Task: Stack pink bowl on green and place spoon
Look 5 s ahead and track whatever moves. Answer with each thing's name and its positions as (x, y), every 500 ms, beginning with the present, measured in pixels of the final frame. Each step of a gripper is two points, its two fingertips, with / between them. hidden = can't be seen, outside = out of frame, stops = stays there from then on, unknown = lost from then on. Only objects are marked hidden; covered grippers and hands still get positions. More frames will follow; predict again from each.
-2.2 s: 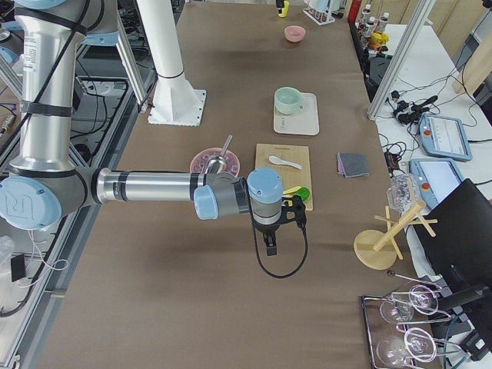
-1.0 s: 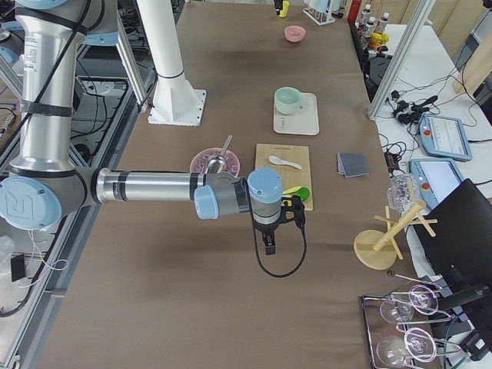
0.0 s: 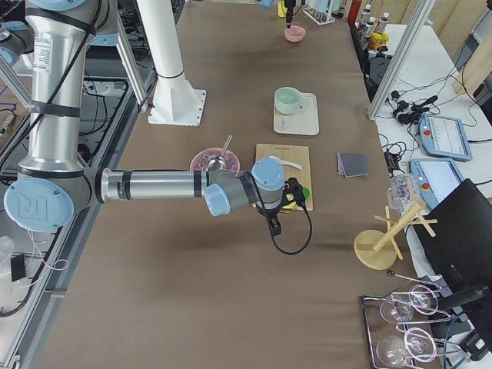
small pink bowl: (294, 34) (297, 39) (299, 45) (299, 56) (293, 80) (291, 85) (289, 88) (288, 91) hidden hidden hidden
white spoon: (284, 162) (284, 162) (284, 162) (284, 162) (284, 162) (284, 162) (284, 162) (284, 162) (286, 151) (289, 136) (293, 121)
left gripper: (276, 235)/(275, 231) (277, 221)/(277, 218) (279, 208)/(279, 204) (279, 191)/(279, 187) (276, 175)/(276, 171) (278, 172)/(279, 168) (282, 171)/(284, 166) (287, 170)/(288, 164) (290, 157)/(291, 152) (293, 141)/(294, 137) (297, 124)/(297, 121)
right gripper: (288, 29)/(289, 26) (293, 35)/(293, 32) (297, 40)/(298, 38) (298, 52)/(299, 50) (292, 75)/(292, 73) (290, 80)/(290, 78) (288, 83)/(289, 79) (286, 85)/(287, 81) (285, 80)/(286, 76) (285, 72)/(285, 69) (284, 64)/(284, 61)

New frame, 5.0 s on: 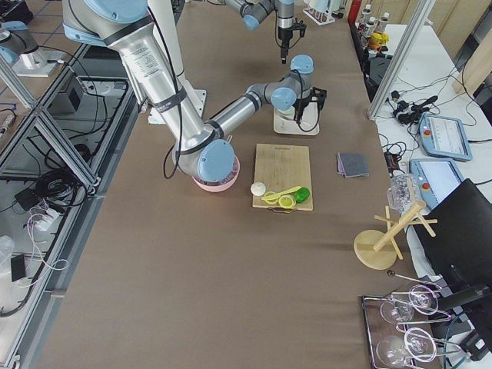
white spoon: (293, 120) (292, 90) (294, 95) (295, 98) stops
left gripper: (297, 123)/(298, 121) (295, 92)/(296, 90) (293, 93)/(294, 90) (297, 135)/(298, 131) (303, 187)/(303, 182) (309, 239)/(308, 234) (309, 254)/(308, 250) stops
right gripper: (284, 64)/(284, 61) (284, 40)/(284, 37) (284, 38)/(285, 35) (282, 31)/(283, 28) (280, 22)/(280, 19) (277, 12)/(277, 10) stops

